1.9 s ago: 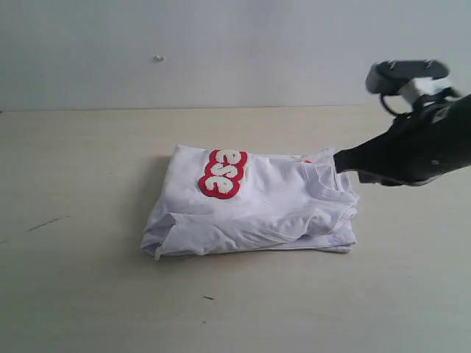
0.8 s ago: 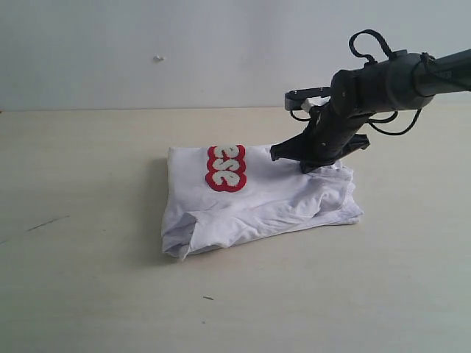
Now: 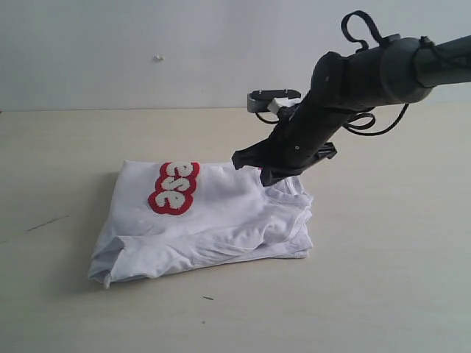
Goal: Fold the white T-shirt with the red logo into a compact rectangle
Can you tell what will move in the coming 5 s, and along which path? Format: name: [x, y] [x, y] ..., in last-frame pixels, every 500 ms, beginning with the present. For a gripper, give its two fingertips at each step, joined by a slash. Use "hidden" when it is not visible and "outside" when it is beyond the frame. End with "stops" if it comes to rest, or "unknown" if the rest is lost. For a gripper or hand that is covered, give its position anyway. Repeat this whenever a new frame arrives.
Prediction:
white T-shirt with red logo: [200, 218] [200, 218] [200, 218] [200, 218] [197, 219] [201, 228] [205, 236] [205, 239] [206, 257] stops
robot's right gripper: [267, 182]/[267, 182] [309, 106]/[309, 106] [352, 69]/[352, 69] [311, 173]/[311, 173] [273, 214]/[273, 214] [254, 238]/[254, 238] [273, 222]/[274, 222] [191, 250]/[191, 249] [208, 272]/[208, 271] [247, 141]/[247, 141] outside

